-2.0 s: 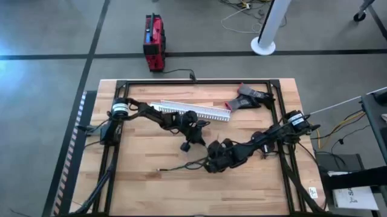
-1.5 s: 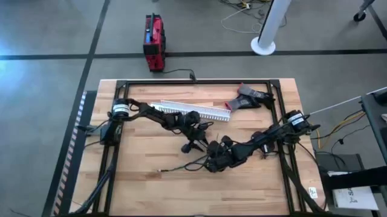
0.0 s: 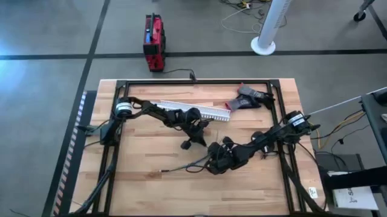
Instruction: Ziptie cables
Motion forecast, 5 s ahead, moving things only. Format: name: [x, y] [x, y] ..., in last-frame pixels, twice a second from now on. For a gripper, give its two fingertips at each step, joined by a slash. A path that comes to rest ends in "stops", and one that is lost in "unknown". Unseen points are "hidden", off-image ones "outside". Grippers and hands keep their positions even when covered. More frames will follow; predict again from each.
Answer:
green cable bundle: [197, 161] [197, 161] [197, 161] [197, 161] [197, 160] [197, 159] [197, 159] [197, 159] [197, 161] [197, 162] [208, 154]
white slotted cable duct: [195, 111] [195, 111] [195, 111] [195, 111] [195, 111] [195, 111] [195, 111] [195, 111] [193, 111] [190, 112] [187, 127]
left gripper: [206, 147]/[207, 146] [206, 147]/[207, 145] [206, 146]/[207, 145] [203, 147]/[206, 145] [199, 147]/[204, 144] [193, 142]/[198, 137] [195, 125]/[197, 118] [195, 116]/[197, 109] [191, 116]/[193, 111] [186, 118]/[187, 115] [183, 133]/[184, 131]

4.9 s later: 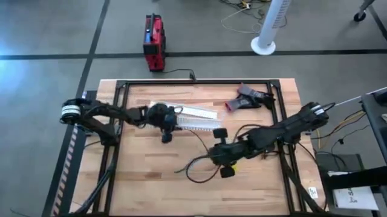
green cable bundle: [206, 156] [213, 143] [219, 142] [208, 135] [198, 128] [187, 122] [189, 123] [191, 127] [190, 128] [192, 132] [196, 138]
black zip tie: [201, 140] [207, 122] [210, 118] [201, 113] [191, 109] [181, 104] [187, 103] [184, 106] [181, 108] [188, 112] [201, 120]
white slotted cable duct: [185, 123] [195, 142] stops
left gripper: [181, 130]/[183, 128] [190, 146]/[190, 143] [195, 149]/[196, 142] [182, 147]/[183, 140] [170, 146]/[170, 138] [157, 144]/[157, 137] stops
right gripper: [208, 157]/[208, 154] [215, 143]/[215, 141] [218, 142]/[218, 139] [206, 135]/[206, 133] [194, 128]/[195, 126] [182, 121]/[183, 119] [184, 122]/[185, 120] [183, 126]/[184, 124] [180, 128]/[181, 126] [184, 132]/[185, 130] [193, 138]/[194, 136]

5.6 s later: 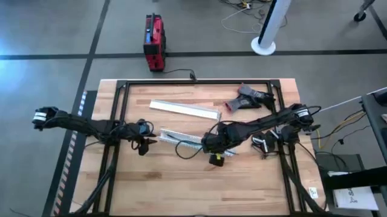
black zip tie: [218, 128] [217, 127] [216, 126] [216, 125] [211, 124] [207, 124] stops

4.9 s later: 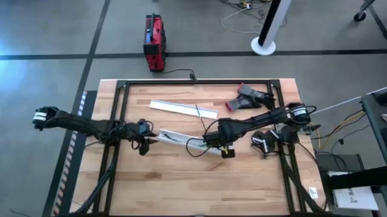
black zip tie: [203, 124] [209, 127] [210, 126] [209, 124] [209, 124] [210, 124] [210, 124] [209, 122] [210, 122] [209, 122] [208, 117]

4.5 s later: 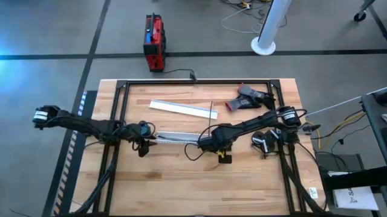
left gripper: [158, 143]/[157, 138] [158, 143]/[157, 138] [158, 143]/[157, 138] [158, 143]/[157, 138] [158, 143]/[157, 138] [158, 143]/[157, 138] [157, 143]/[155, 138] [161, 141]/[160, 136] [164, 139]/[165, 134] [169, 140]/[170, 134] [173, 141]/[174, 135]
right gripper: [202, 145]/[202, 140] [203, 143]/[203, 139] [204, 142]/[204, 138] [204, 142]/[204, 137] [204, 142]/[204, 137] [206, 144]/[206, 140] [205, 145]/[205, 141] [207, 141]/[208, 136] [209, 138]/[211, 132] [209, 142]/[212, 133] [207, 143]/[210, 134]

